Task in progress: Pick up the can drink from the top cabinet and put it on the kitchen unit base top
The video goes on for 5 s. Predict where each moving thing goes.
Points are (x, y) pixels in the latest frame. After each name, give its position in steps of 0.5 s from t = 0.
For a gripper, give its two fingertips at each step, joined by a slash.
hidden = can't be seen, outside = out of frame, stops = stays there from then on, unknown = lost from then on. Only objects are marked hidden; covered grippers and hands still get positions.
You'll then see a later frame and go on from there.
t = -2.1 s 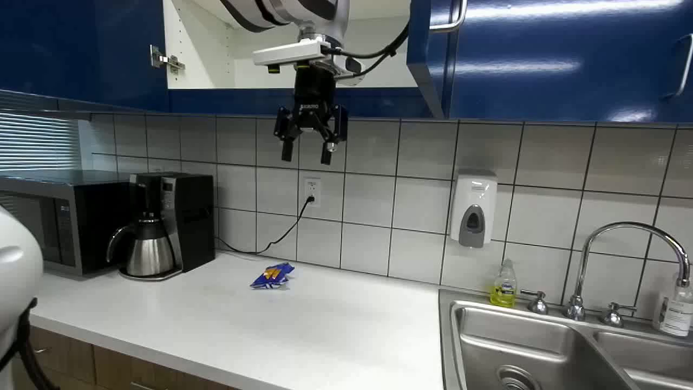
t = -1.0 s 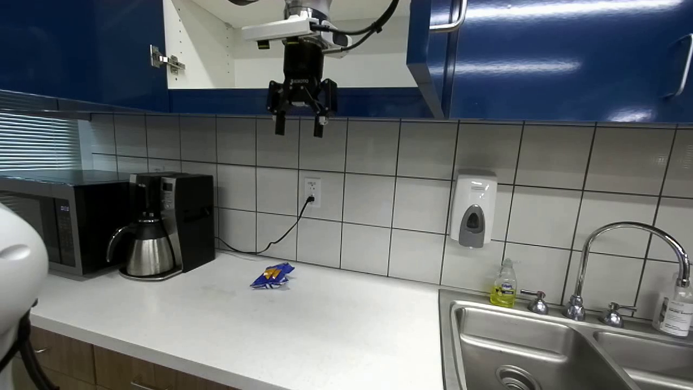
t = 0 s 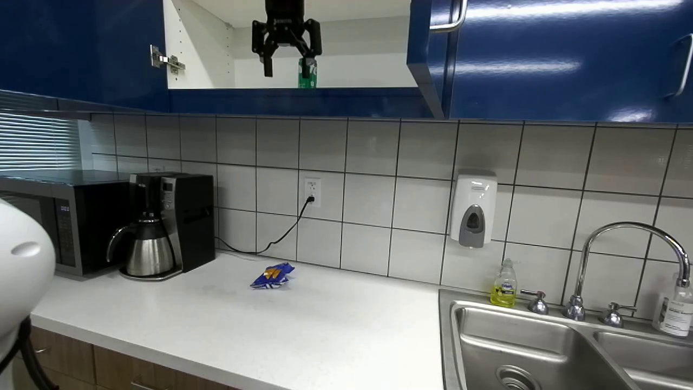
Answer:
gripper: (306, 79)/(271, 78) (311, 66)/(278, 65) (314, 70)/(283, 69) (317, 72)/(288, 71) (317, 75)/(289, 73) (315, 74)/(288, 73) (317, 76)/(290, 74) (318, 79)/(292, 77) stops

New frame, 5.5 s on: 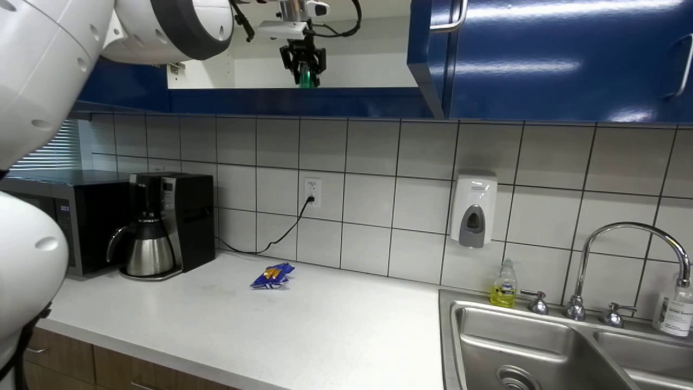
green soda can: (307, 75) (308, 75) (309, 75) (311, 67) (309, 54) (306, 45) (302, 45) (296, 53) (286, 68) (278, 86) (275, 109)
gripper: (318, 85)/(299, 84) (316, 86)/(300, 85) (318, 85)/(302, 84) (322, 73)/(305, 72) (319, 57)/(302, 57) (315, 49)/(297, 49) (314, 48)/(294, 48) (306, 58)/(286, 58) (296, 74)/(274, 73) (288, 92)/(266, 91) (286, 116)/(264, 113)

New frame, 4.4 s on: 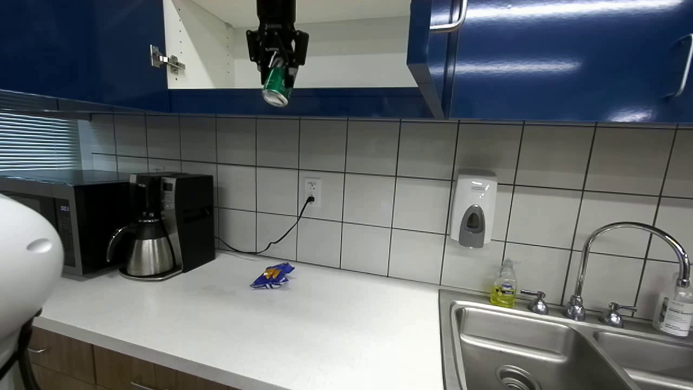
green soda can: (278, 81) (275, 105) (272, 128) (268, 151) (265, 173) (265, 195) (268, 216) (272, 235) (275, 257) (277, 273) (279, 288)
gripper: (290, 88)/(268, 86) (286, 111)/(264, 109) (285, 135)/(263, 132) (281, 159)/(258, 155) (277, 182)/(254, 177) (277, 205)/(255, 200) (280, 224)/(257, 220) (283, 244)/(261, 239) (286, 265)/(264, 261) (288, 283)/(265, 279) (289, 298)/(267, 294)

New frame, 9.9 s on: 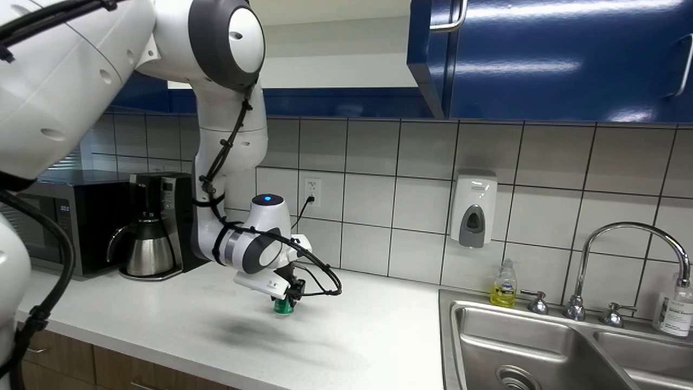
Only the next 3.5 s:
gripper: (292, 303)/(274, 299) (293, 305)/(275, 301) (297, 306)/(274, 300) (300, 309)/(273, 302) (295, 322)/(267, 314) (289, 319)/(260, 313) (283, 310)/(252, 303) (283, 296)/(251, 290)

